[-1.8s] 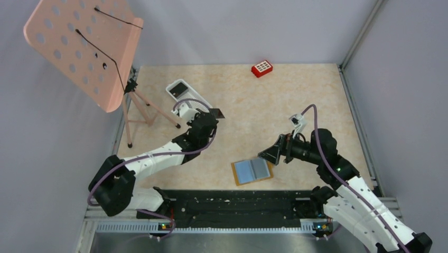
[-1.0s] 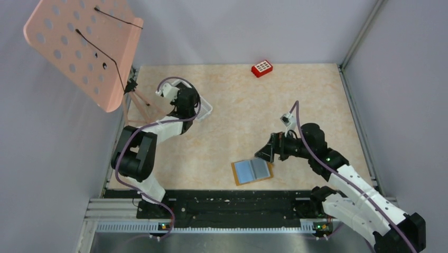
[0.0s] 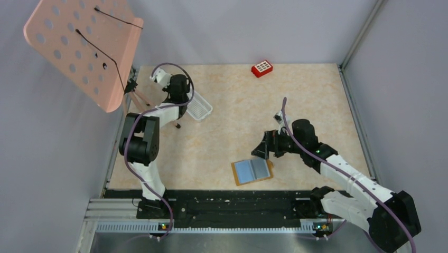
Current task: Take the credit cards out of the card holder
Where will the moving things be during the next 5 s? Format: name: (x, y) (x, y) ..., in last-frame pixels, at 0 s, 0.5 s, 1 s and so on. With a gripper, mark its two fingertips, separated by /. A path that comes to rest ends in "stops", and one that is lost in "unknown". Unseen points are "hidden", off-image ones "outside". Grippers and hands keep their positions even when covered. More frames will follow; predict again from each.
robot's left gripper: (178, 83)/(178, 83) (176, 82)/(176, 82) (174, 83)/(174, 83) (175, 82)/(175, 82) (175, 82)/(175, 82) (176, 82)/(176, 82) (175, 83)/(175, 83) (175, 82)/(175, 82) (173, 84)/(176, 81) (172, 84)/(177, 79) (170, 85)/(176, 79)

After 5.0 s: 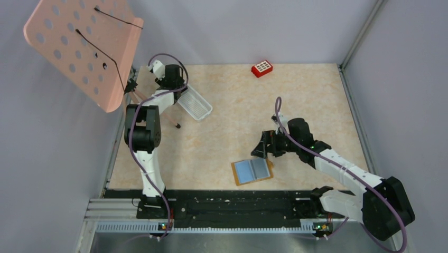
robot's left gripper: (170, 85)/(176, 79) (169, 84)/(176, 77) (171, 85)/(178, 78) (196, 97)/(203, 93) (228, 145)/(234, 145) (235, 169)/(238, 169) (238, 174)/(239, 173) stops
robot's right gripper: (252, 153)/(264, 150) (252, 153)/(264, 150) (252, 153)/(264, 150) (253, 152)/(265, 149) (258, 163)/(263, 163) (259, 165)/(268, 166) (258, 164)/(266, 165) (257, 163)/(264, 164) (257, 165)/(264, 166) (255, 164)/(261, 164) (249, 162)/(254, 162)

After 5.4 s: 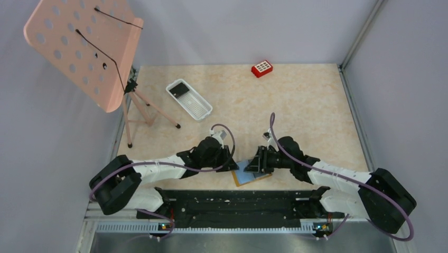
black credit card: (257, 168) (257, 168) (259, 168) (260, 168) (258, 168) (253, 169) (248, 170) stops
robot's right gripper: (244, 170)/(248, 170) (242, 173)/(248, 173) (254, 162)/(262, 162) (257, 165)/(266, 164) (254, 166)/(263, 165) (247, 165)/(253, 165) (249, 168)/(253, 167) (251, 167)/(256, 167) (250, 168)/(253, 168) (253, 168)/(256, 168) (254, 168)/(257, 168)

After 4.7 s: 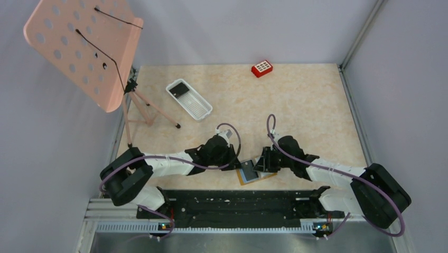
black credit card: (249, 171) (250, 170) (249, 171) (250, 171) (250, 171) (251, 171) (251, 170) (252, 168) (253, 168) (255, 166) (259, 162)
robot's right gripper: (253, 168)/(257, 168) (253, 167)/(256, 167) (252, 167)/(254, 167) (254, 168)/(256, 168) (253, 167)/(257, 168) (254, 168)/(257, 169) (256, 168)/(256, 168) (257, 167)/(257, 167) (258, 165)/(258, 165) (260, 166)/(260, 166) (267, 158)/(267, 158)

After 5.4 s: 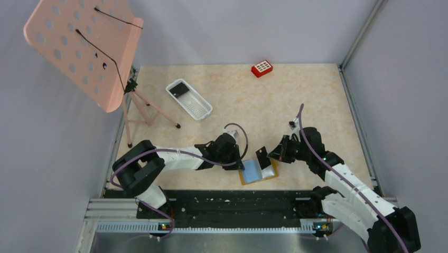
black credit card: (263, 158) (259, 165) (256, 168) (255, 170) (255, 170) (256, 167) (259, 161) (261, 156) (261, 154) stops
robot's left gripper: (243, 168)/(244, 168) (247, 167)/(248, 167) (249, 168)/(250, 168) (250, 169)/(251, 169) (249, 169)/(250, 169) (249, 169)/(250, 169) (245, 160)/(246, 160) (210, 107)/(210, 107) (190, 100)/(190, 99) (186, 98)/(187, 98) (183, 97)/(184, 97)
robot's right gripper: (268, 155)/(268, 155) (263, 164)/(263, 164) (261, 165)/(261, 165) (259, 166)/(259, 166) (258, 167)/(259, 168) (258, 170)/(259, 170) (260, 164)/(260, 164) (265, 156)/(265, 156) (265, 155)/(265, 155) stops

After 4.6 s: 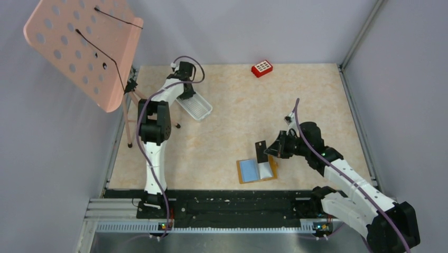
black credit card: (262, 152) (262, 152) (262, 152) (262, 151) (259, 153) (255, 162) (253, 168) stops
robot's left gripper: (186, 98)/(187, 98) (183, 96)/(183, 96) (182, 94)/(183, 94) (183, 93)/(183, 93) (202, 99)/(204, 98) (236, 126)/(239, 127) (239, 143)/(242, 145) (246, 157)/(247, 158) (247, 158)/(248, 159) stops
robot's right gripper: (264, 151)/(264, 151) (265, 152)/(265, 152) (265, 152)/(265, 152) (265, 152)/(265, 152) (264, 151)/(264, 151) (259, 163)/(259, 163) (258, 166)/(258, 166) stops

